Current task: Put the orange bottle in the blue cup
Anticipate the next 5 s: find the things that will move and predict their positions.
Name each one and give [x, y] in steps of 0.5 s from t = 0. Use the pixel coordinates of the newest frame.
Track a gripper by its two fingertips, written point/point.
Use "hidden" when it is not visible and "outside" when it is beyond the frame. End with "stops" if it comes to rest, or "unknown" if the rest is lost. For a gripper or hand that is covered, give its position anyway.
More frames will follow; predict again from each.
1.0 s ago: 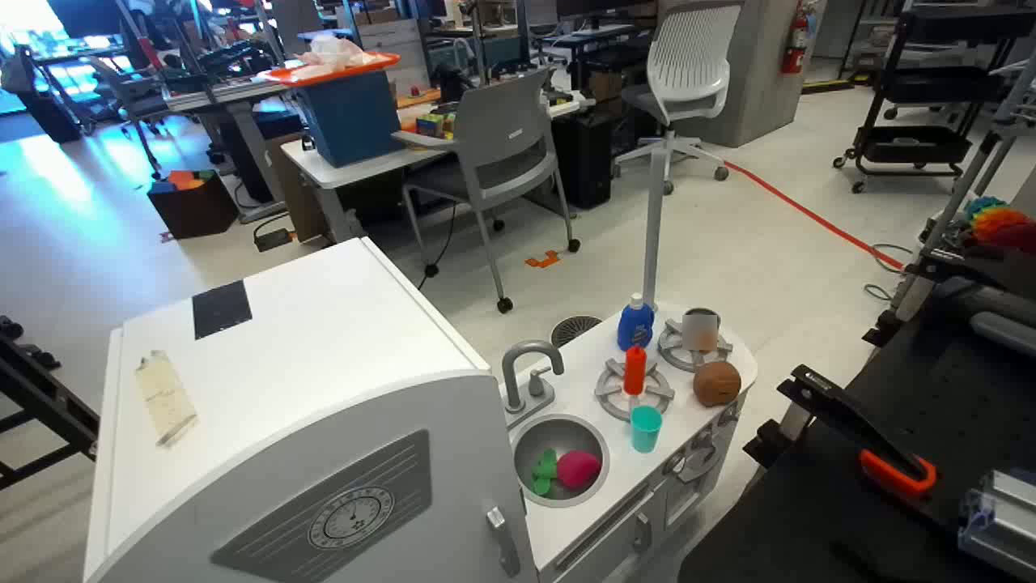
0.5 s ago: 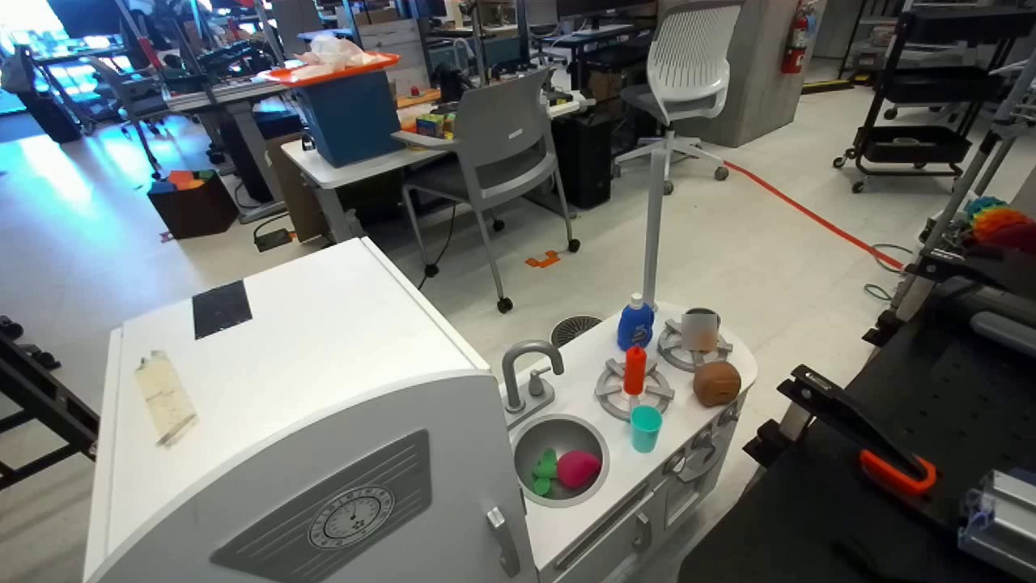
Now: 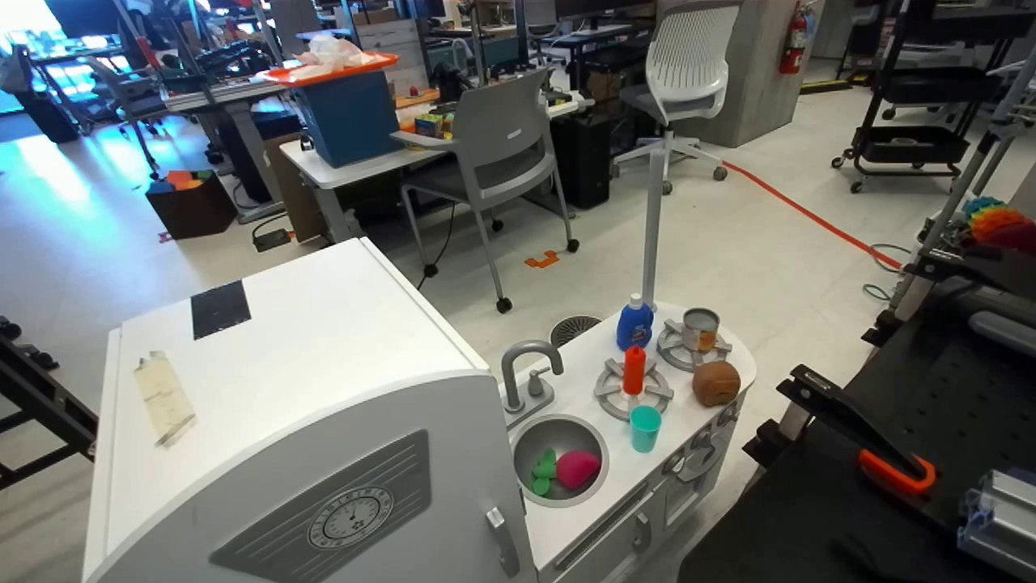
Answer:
orange bottle: [635, 369] [635, 369] [635, 369] [635, 369] [635, 369] [635, 369] [635, 369] [627, 368] [609, 368] [634, 378] [663, 378]
gripper: [917, 36]/[869, 54] [789, 186]/[746, 221] [704, 252]/[669, 285] [675, 304]/[641, 337] [660, 345]/[622, 374] [649, 356]/[611, 386] [646, 348]/[617, 372] [639, 360]/[624, 373] [610, 351]/[594, 364] [638, 364]/[621, 379] [677, 364]/[660, 379]

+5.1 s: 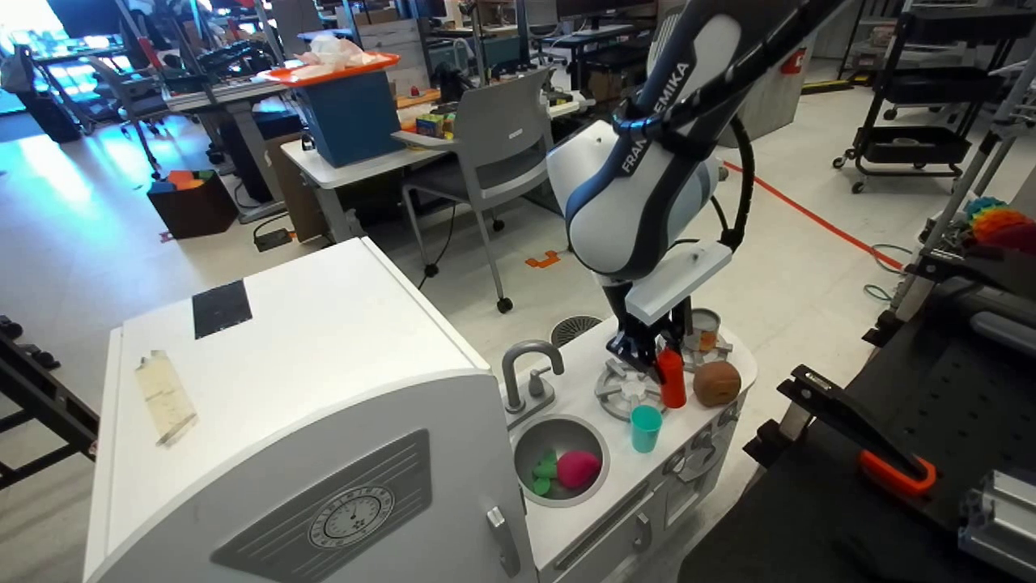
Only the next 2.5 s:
orange bottle: [670, 377] [657, 393] [643, 403] [637, 411] [639, 419] [639, 419]
gripper: [677, 365]/[661, 379] [665, 380]/[649, 395] [646, 388]/[630, 403] [644, 387]/[630, 402] [648, 382]/[617, 416] unknown

